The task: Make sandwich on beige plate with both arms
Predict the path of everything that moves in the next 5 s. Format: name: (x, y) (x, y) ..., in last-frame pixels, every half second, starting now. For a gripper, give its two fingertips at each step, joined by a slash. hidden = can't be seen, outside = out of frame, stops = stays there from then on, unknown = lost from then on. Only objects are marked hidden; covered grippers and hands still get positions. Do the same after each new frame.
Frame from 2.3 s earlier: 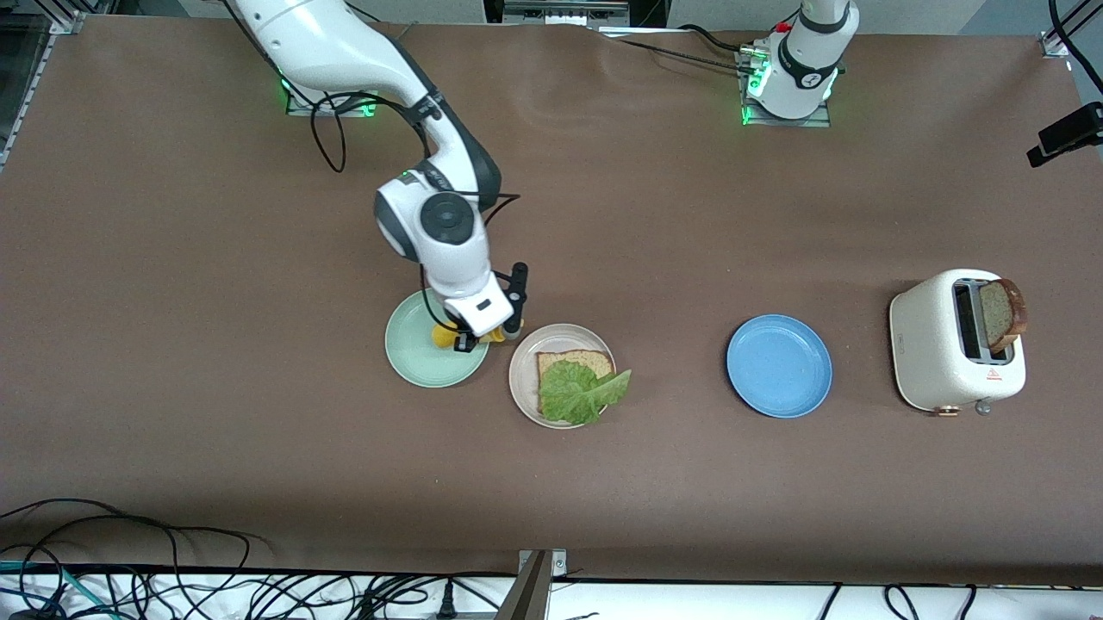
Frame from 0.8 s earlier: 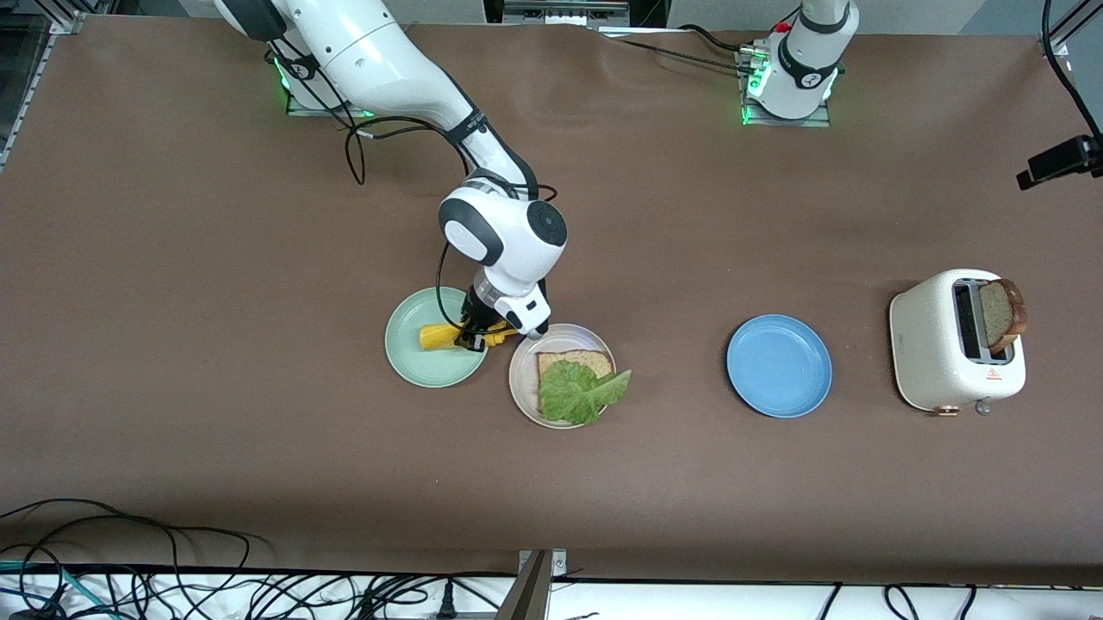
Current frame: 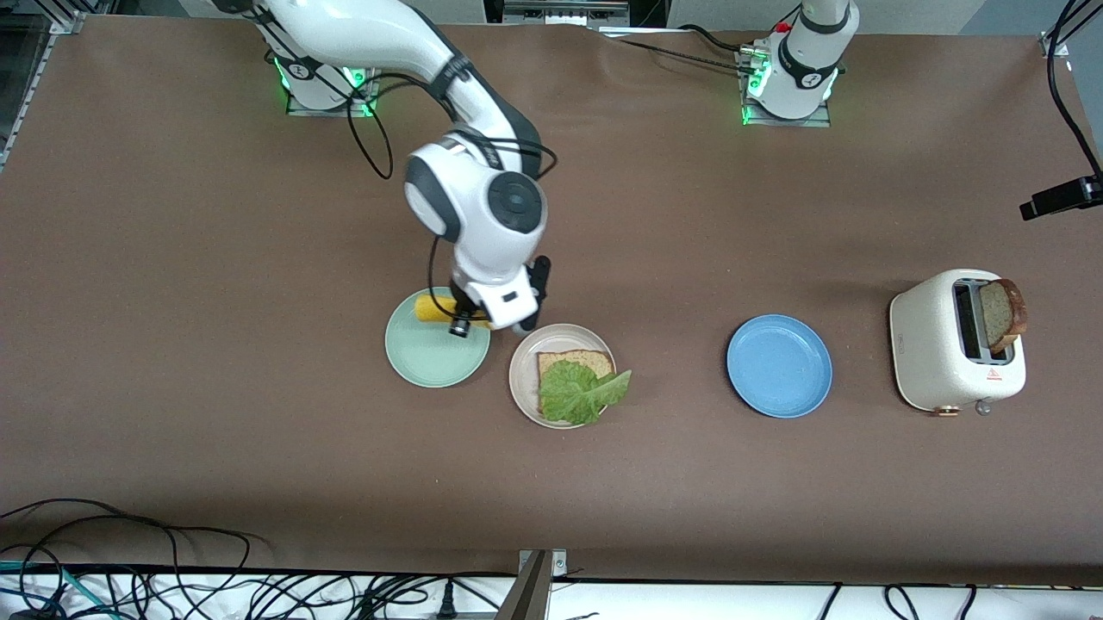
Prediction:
yellow mustard bottle: (448, 310) (362, 289) (304, 269) (290, 250) (292, 237) stops
bread slice with brown crust: (1001, 315) (1001, 315) (1001, 315) (1001, 315) (1001, 315) (1001, 315) (1016, 299) (1035, 279) (1033, 269) (977, 278) (829, 298)
robot's left gripper: (1025, 212)/(1090, 199) (1032, 250)/(1091, 236) (1014, 293)/(1069, 282) (991, 313)/(1044, 303) (984, 309)/(1035, 299) (991, 305)/(1015, 300) (1006, 299)/(1013, 298) (1046, 258)/(1052, 257) (1058, 242)/(1064, 241) (1001, 249)/(1007, 249) (836, 282)/(841, 281)
robot's right gripper: (456, 321)/(458, 316) (357, 291)/(360, 286) (305, 272)/(306, 267) (299, 254)/(299, 249) (306, 239)/(306, 234) (310, 239)/(310, 234) (311, 240)/(311, 235) (307, 256)/(306, 221) (290, 259)/(291, 217) (241, 270)/(244, 226) (170, 291)/(179, 242)

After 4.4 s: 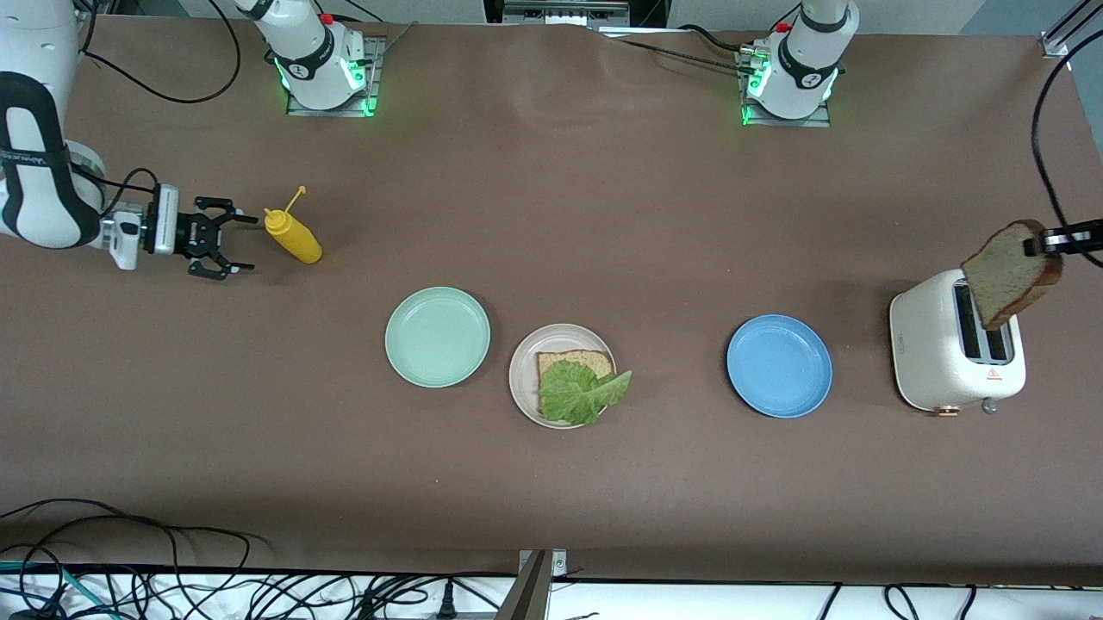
bread slice with brown crust: (1010, 274) (862, 293) (713, 313) (619, 324) (566, 334) (558, 347) (555, 357) (555, 368) (556, 370) stops
robot's left gripper: (1028, 247)/(1035, 246) (866, 276)/(871, 275) (723, 292)/(726, 291) (621, 304)/(625, 304) (575, 310)/(578, 310) (565, 326)/(568, 326) (561, 334)/(565, 334) (563, 347)/(567, 347) (569, 353)/(575, 352) (598, 368)/(628, 366) (677, 394)/(707, 386)
robot's right gripper: (254, 265)/(256, 222) (183, 289)/(190, 240) (123, 289)/(148, 240) (99, 249)/(151, 218) (131, 214)/(194, 210) (138, 213)/(202, 213) (132, 213)/(196, 215) (119, 209)/(186, 212) (116, 208)/(183, 212) (109, 208)/(176, 213) (107, 207)/(174, 212)

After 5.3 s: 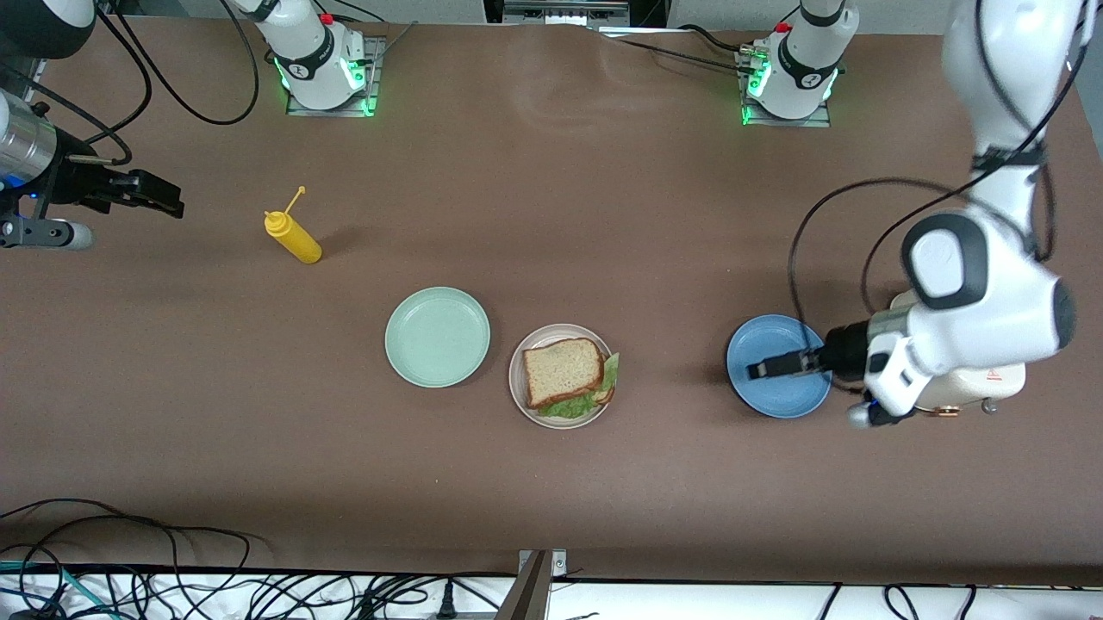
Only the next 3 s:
robot's left gripper: (746, 374)/(779, 369) (902, 271)/(946, 273) (952, 179)/(1017, 176) (955, 153)/(1024, 144) stops

